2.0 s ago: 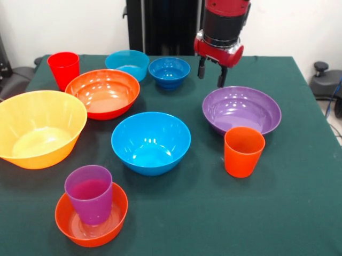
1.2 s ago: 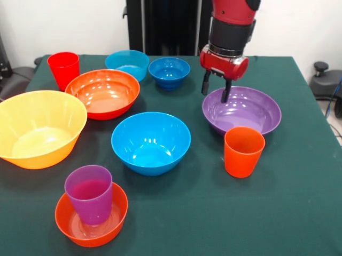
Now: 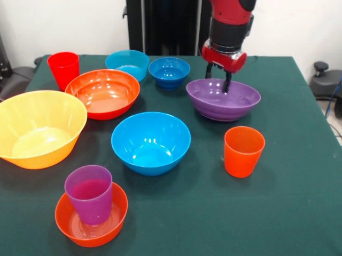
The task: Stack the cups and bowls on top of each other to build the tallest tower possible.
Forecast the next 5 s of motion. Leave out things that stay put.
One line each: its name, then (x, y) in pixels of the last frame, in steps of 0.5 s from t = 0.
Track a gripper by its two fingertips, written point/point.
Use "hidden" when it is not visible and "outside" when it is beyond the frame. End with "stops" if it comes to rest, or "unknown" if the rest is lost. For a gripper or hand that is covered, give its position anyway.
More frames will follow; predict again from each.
gripper: (224, 91)/(211, 85) (228, 85)/(215, 79) (226, 75)/(213, 69) (225, 72)/(212, 66) (225, 74)/(212, 69) (224, 74)/(211, 68) (216, 68)/(204, 62) (203, 60)/(191, 54) (196, 57)/(184, 50) (190, 61)/(178, 55) (188, 68)/(175, 61)

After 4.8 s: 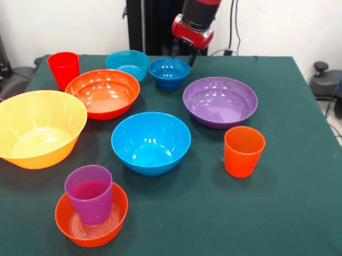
small dark blue bowl: (169, 74) (169, 75) (168, 77) (168, 79) (168, 82) (168, 84) (167, 86) stops
gripper: (188, 66)/(176, 59) (188, 70)/(175, 64) (187, 73)/(174, 67) (184, 73)/(171, 67) (184, 73)/(170, 67) (185, 74)/(171, 68) (187, 76)/(173, 71) (189, 77)/(175, 72) (190, 80)/(175, 75) (192, 83)/(177, 78) (191, 86)/(176, 81)

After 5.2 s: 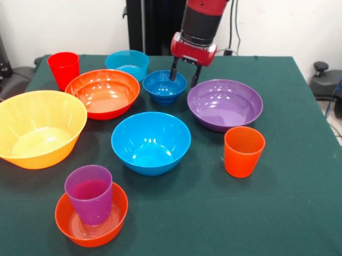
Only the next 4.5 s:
small dark blue bowl: (165, 87) (165, 87) (166, 82) (162, 79) (159, 79) (153, 76) (155, 58) (144, 51) (108, 52) (77, 48)
gripper: (192, 87)/(176, 82) (195, 87)/(180, 83) (186, 81)/(186, 81) (183, 77)/(183, 77) (181, 79)/(181, 79) (174, 75)/(174, 75) (175, 58)/(175, 58) (168, 52)/(168, 52) (127, 48)/(127, 48) (70, 61)/(70, 61)

